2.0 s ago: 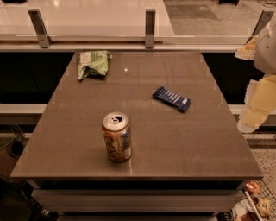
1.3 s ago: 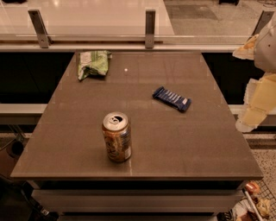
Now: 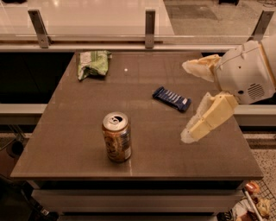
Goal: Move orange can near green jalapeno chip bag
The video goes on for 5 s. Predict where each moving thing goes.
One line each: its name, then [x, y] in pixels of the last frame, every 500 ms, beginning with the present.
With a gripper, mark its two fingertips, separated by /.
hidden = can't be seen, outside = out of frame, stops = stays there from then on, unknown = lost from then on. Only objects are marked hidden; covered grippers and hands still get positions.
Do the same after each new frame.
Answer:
robot gripper: [185, 139]/[183, 65] [165, 140]/[168, 68] [162, 141]/[165, 70] [158, 145]/[162, 77] [154, 151]/[159, 85] [144, 156]/[151, 91] [135, 161]/[144, 96] [129, 163]/[138, 98] [120, 163]/[129, 99] [111, 158]/[120, 105] [103, 147]/[110, 115]

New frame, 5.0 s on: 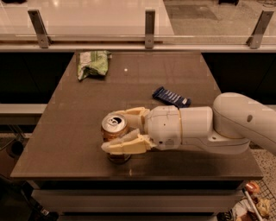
orange can: [116, 138] [115, 138] [118, 133] [123, 124] [132, 104] [143, 78] [155, 53] [145, 40] [139, 37] [137, 40] [134, 45]
robot gripper: [103, 147]/[110, 115] [102, 146]/[109, 116] [105, 140]/[112, 111] [110, 130]/[118, 102] [119, 108]/[127, 83] [130, 79]/[138, 58] [141, 50]/[149, 34] [132, 37]/[140, 23] [126, 34]/[133, 22] [125, 37]/[131, 25] [122, 42]/[128, 31]

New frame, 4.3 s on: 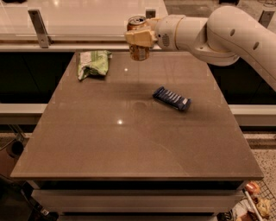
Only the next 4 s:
orange can: [138, 38] [135, 44] [132, 49] [128, 53] [124, 56] [120, 59] stops
robot gripper: [125, 35]/[132, 23] [123, 40]/[129, 29] [120, 45]/[126, 35] [117, 50]/[123, 40] [113, 52]/[119, 43] [109, 55]/[115, 46] [108, 56]/[114, 47] stops

